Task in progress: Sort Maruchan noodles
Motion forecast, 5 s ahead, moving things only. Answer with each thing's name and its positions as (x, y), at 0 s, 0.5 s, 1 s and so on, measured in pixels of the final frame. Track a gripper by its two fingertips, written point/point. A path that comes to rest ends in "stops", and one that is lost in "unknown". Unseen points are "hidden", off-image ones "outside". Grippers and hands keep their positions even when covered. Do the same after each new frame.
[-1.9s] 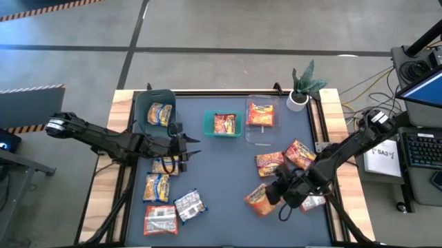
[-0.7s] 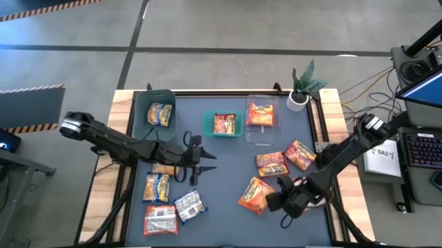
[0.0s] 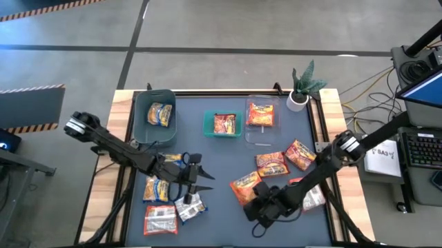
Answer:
orange noodle packet: (248, 189) (248, 188) (248, 187) (248, 187) (248, 187) (248, 186) (246, 186) (245, 187) (241, 185) (229, 170) (254, 116)
robot's left gripper: (214, 180)/(213, 188) (223, 190)/(222, 197) (235, 186)/(234, 193) (239, 181)/(239, 189) (239, 182)/(239, 189) (236, 182)/(236, 188) (235, 182)/(235, 188) (234, 183)/(234, 190) (221, 164)/(222, 171) (203, 149)/(204, 157) (195, 144)/(196, 152)
robot's right gripper: (252, 204)/(252, 204) (264, 195)/(264, 195) (270, 189)/(271, 187) (264, 190)/(270, 185) (259, 188)/(267, 182) (256, 188)/(263, 183) (251, 189)/(256, 185) (250, 188)/(253, 186) (248, 186)/(250, 185) (237, 172)/(239, 170) (257, 120)/(260, 119)

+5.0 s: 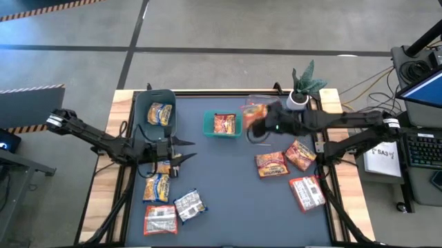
orange noodle packet: (254, 116) (261, 114) stops
robot's right gripper: (257, 120)/(260, 119) (267, 113)/(270, 113) (262, 111)/(266, 111) (263, 112)/(267, 111) (262, 110)/(272, 109) (265, 106)/(273, 104) (265, 111)/(265, 111) (259, 109)/(259, 109) (249, 128)/(249, 128) (236, 148)/(236, 148) (240, 148)/(240, 148)

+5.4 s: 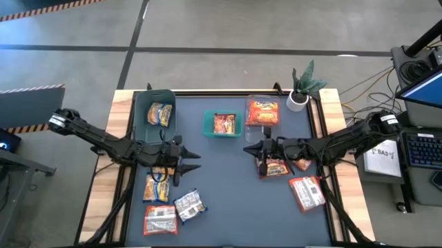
robot's left gripper: (200, 157)/(200, 165) (197, 170)/(196, 177) (174, 198)/(172, 205) (180, 201)/(178, 209) (183, 199)/(182, 206) (189, 190)/(188, 197) (193, 190)/(193, 197) (196, 187)/(195, 194) (195, 189)/(195, 194) (196, 187)/(194, 196) (199, 190)/(197, 200)

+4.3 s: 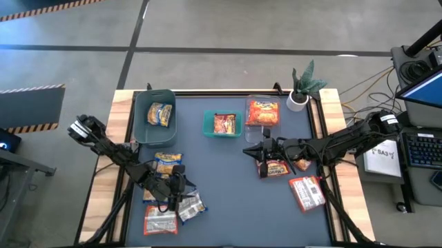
white and blue noodle packet: (190, 206) (190, 206) (190, 207) (191, 207) (191, 207) (191, 207) (191, 206) (191, 206) (192, 206) (195, 202) (200, 195)
robot's left gripper: (196, 187)/(195, 196) (197, 190)/(196, 199) (198, 191)/(197, 200) (198, 194)/(197, 198) (198, 197)/(198, 197) (197, 193)/(197, 193) (199, 187)/(197, 196) (200, 190)/(198, 199) stops

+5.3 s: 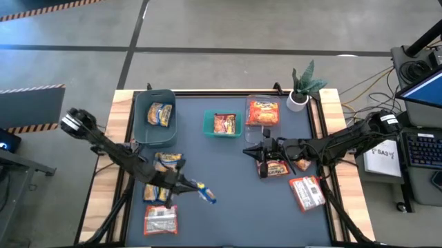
white and blue noodle packet: (203, 192) (182, 153) (162, 124) (154, 127) stops
blue and yellow noodle packet: (166, 164) (166, 164) (166, 164) (166, 164) (166, 164) (167, 164) (169, 166) (192, 176) (198, 178) stops
robot's left gripper: (198, 190)/(198, 190) (185, 147)/(185, 147) (153, 97)/(153, 97) (153, 93)/(153, 93) (178, 131)/(178, 131) (172, 166)/(172, 166) (174, 166)/(174, 166) (184, 174)/(184, 174) (185, 182)/(185, 182) (185, 182)/(185, 182) (182, 180)/(183, 182)
robot's right gripper: (243, 151)/(243, 151) (243, 151)/(243, 151) (243, 151)/(243, 151) (243, 152)/(243, 152) (243, 152)/(243, 152) (239, 146)/(239, 146) (239, 147)/(239, 147) (239, 151)/(239, 151) (231, 163)/(231, 163) (207, 172)/(207, 172) (208, 173)/(208, 173)

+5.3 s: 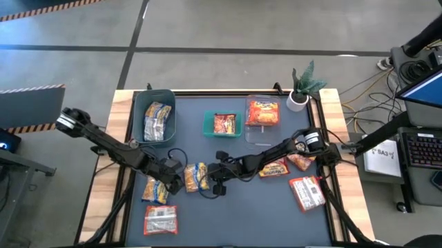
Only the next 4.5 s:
blue and yellow noodle packet: (196, 177) (196, 177) (196, 177) (196, 176) (197, 175) (197, 175) (197, 177) (200, 174) (202, 170) (202, 169)
robot's left gripper: (180, 179)/(184, 185) (180, 176)/(185, 183) (183, 176)/(188, 182) (188, 172)/(193, 178) (191, 168)/(195, 174) (192, 172)/(193, 172) (192, 172)/(192, 172) (191, 167)/(191, 167) (195, 166)/(195, 166) (194, 161)/(194, 161)
robot's right gripper: (209, 174)/(209, 174) (206, 172)/(206, 172) (202, 176)/(202, 176) (204, 176)/(204, 176) (204, 176)/(204, 176) (201, 176)/(201, 176) (205, 173)/(205, 173) (219, 177)/(219, 177) (228, 180)/(228, 180) (226, 179)/(226, 179)

